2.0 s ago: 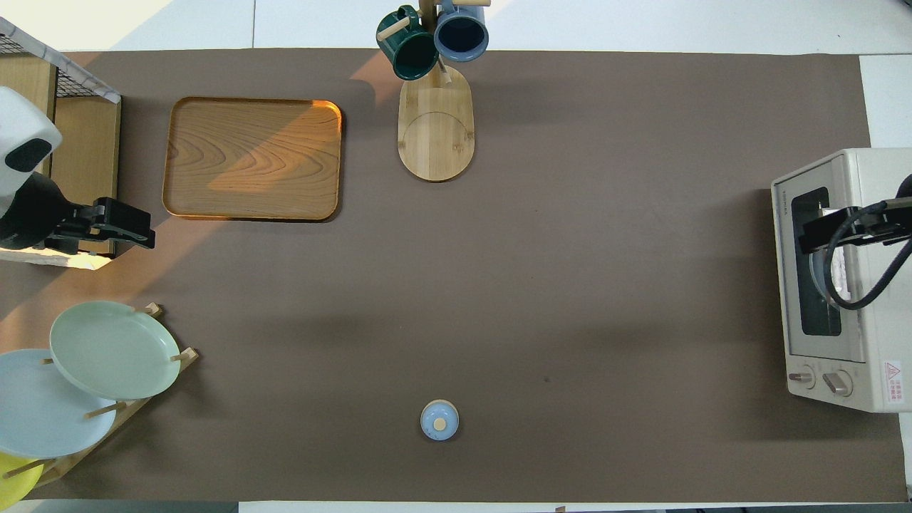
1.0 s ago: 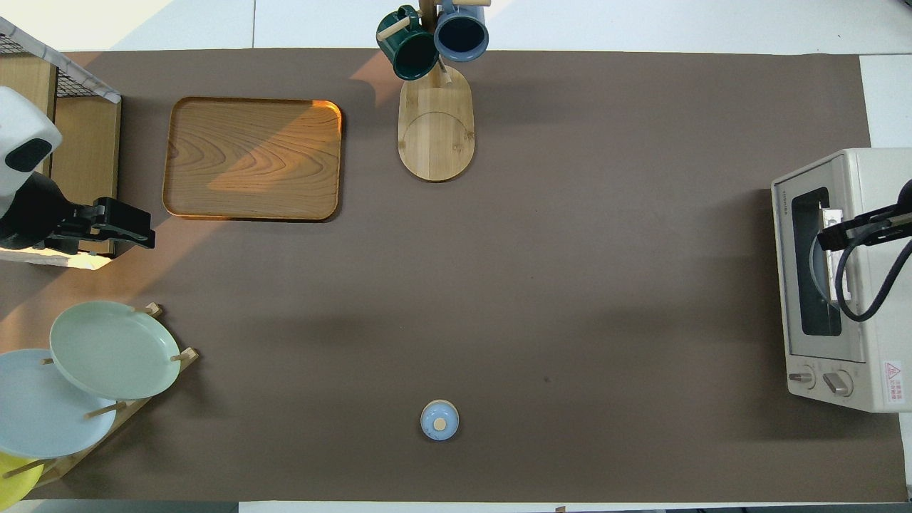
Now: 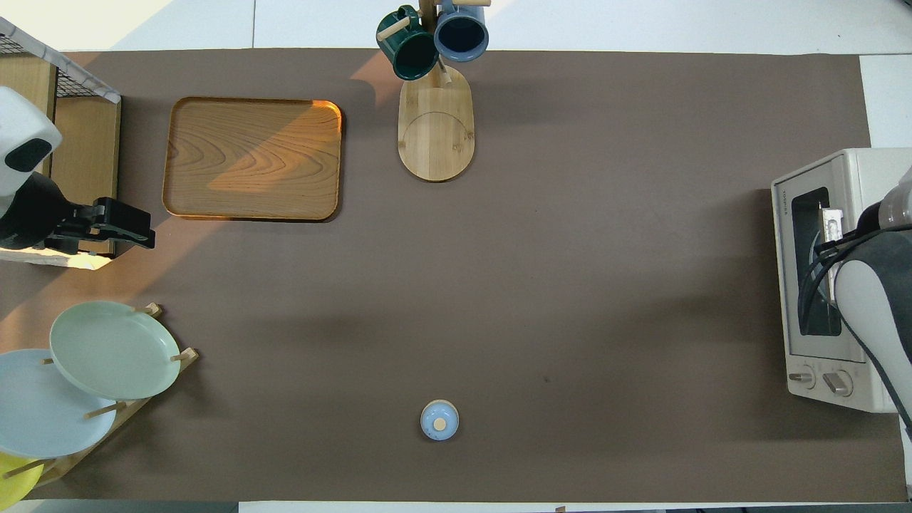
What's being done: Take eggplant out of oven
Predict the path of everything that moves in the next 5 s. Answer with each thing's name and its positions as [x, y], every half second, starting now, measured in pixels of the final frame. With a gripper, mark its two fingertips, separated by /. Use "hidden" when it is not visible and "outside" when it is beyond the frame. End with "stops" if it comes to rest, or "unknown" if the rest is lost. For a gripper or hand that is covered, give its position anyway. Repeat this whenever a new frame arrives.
dark purple eggplant: hidden hidden hidden hidden hidden hidden hidden [796, 264] [789, 264] [789, 264] [752, 253]
light blue plate: [851, 262] hidden hidden hidden [851, 262] [838, 261] [822, 259] [806, 258] [801, 258] [801, 258] [766, 247]
oven door with glass window: [821, 259] [804, 259] [772, 263] [755, 265] [742, 268] stops
robot's right gripper: [838, 251]/[838, 251] [814, 251]/[813, 252] [727, 244]/[726, 244] [689, 249]/[688, 250] [677, 252]/[676, 252] [678, 258]/[654, 260] [771, 274]/[731, 279] [767, 282]/[736, 286] [758, 284]/[754, 285] [758, 283]/[757, 284] [727, 275]/[725, 275]

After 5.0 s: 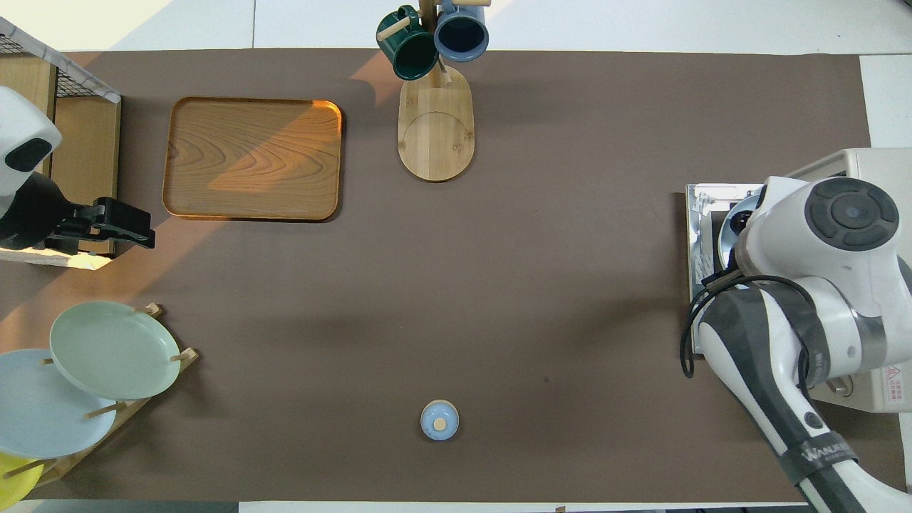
dark purple eggplant: [758, 252] [656, 260] [553, 268] [469, 275] hidden hidden [459, 284] stops
light blue plate: [772, 247] [659, 260] [545, 274] [451, 286] [446, 288] stops
robot's left gripper: [146, 237]/[73, 244] [144, 237]/[72, 244] [138, 232]/[66, 240] [128, 221]/[56, 230] [124, 217]/[52, 227] [153, 211]/[81, 226] [341, 224]/[280, 238] [455, 249]/[403, 262] [475, 263]/[427, 273] [468, 270]/[433, 278] [460, 271]/[441, 276]
robot's right gripper: [731, 275]/[730, 276] [609, 284]/[608, 285] [475, 295]/[474, 296] [401, 304]/[400, 305] [402, 302]/[389, 305] [490, 264]/[480, 265] [623, 260]/[623, 261] [659, 276]/[658, 276] [677, 277]/[677, 278] [685, 273]/[684, 274] [718, 267]/[717, 267]

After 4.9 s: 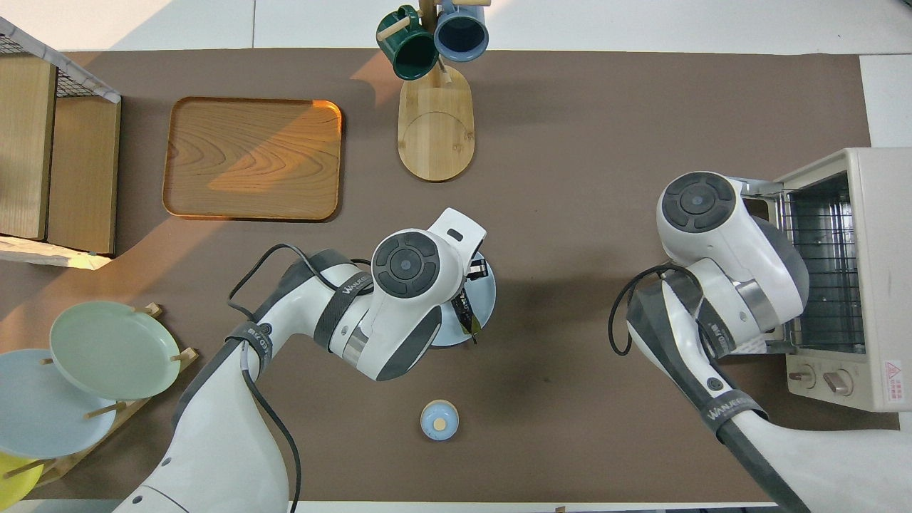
dark purple eggplant: [459, 288] [427, 254] [297, 181] [260, 160] stops
oven door with glass window: [747, 265] [799, 259] [820, 259] stops
robot's left gripper: [461, 272]/[441, 276] [429, 233]/[408, 238] [306, 170]/[285, 174] [261, 149]/[241, 151] [264, 150]/[243, 150] [257, 139]/[208, 142] [187, 146]/[127, 151] [149, 194]/[83, 201] [148, 240]/[78, 245] [141, 235]/[67, 241] [141, 235]/[67, 241]
robot's right gripper: [703, 268]/[703, 269] [801, 262]/[801, 262] [830, 272]/[815, 277] [853, 263]/[821, 273] [867, 237]/[793, 253] [854, 239]/[781, 250] [861, 238]/[785, 246] stops

